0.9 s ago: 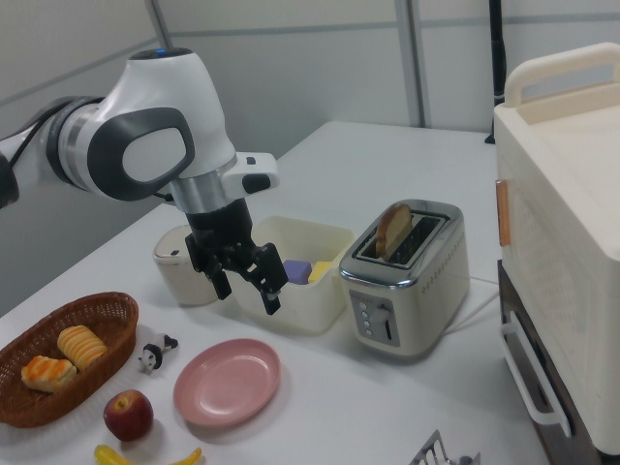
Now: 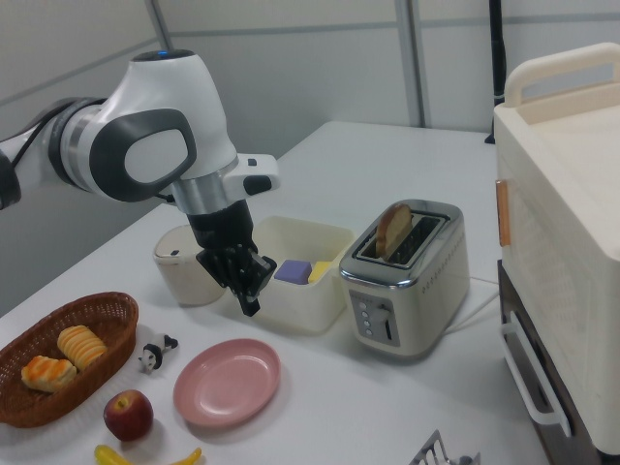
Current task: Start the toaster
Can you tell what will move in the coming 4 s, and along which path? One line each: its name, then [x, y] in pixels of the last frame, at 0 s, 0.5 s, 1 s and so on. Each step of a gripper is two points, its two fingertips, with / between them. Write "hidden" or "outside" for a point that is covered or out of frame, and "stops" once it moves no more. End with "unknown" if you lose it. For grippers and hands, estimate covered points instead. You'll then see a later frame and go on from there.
gripper: [255, 312]/[254, 311] [284, 302]/[283, 302] [345, 308]/[345, 308] [377, 322]/[376, 322] [386, 342]/[386, 342] [387, 340]/[386, 340] [373, 319]/[372, 319] [317, 293]/[316, 293] [274, 282]/[270, 281]

